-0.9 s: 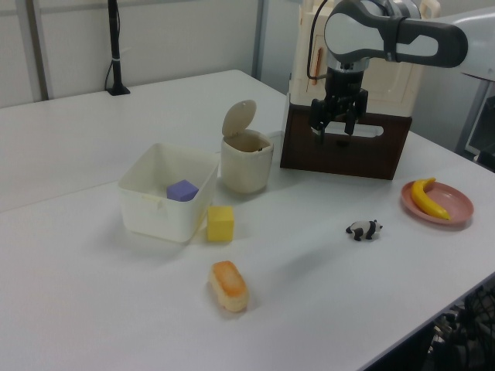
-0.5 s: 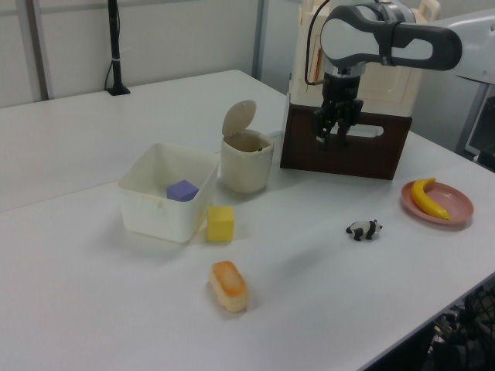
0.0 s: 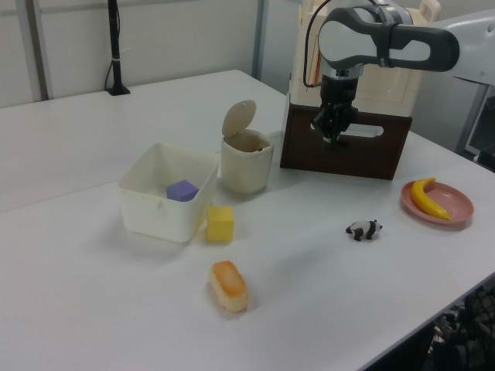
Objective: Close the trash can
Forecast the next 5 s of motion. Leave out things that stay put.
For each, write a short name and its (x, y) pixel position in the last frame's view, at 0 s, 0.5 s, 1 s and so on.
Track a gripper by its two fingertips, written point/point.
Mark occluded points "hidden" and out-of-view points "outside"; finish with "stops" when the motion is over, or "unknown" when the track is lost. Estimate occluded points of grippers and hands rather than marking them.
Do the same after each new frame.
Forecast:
cream trash can lid: (239, 118) (239, 118) (239, 118) (239, 118) (239, 118) (239, 118) (243, 125) (245, 138) (247, 141) stops
gripper: (331, 150)/(331, 150) (323, 143)/(323, 143) (285, 103)/(285, 103) (254, 86)/(254, 87) (243, 85)/(243, 85) (236, 101)/(236, 101) (248, 110)/(248, 110) (255, 139)/(255, 139) (257, 144)/(257, 144) (286, 143)/(286, 143) (316, 142)/(316, 142)

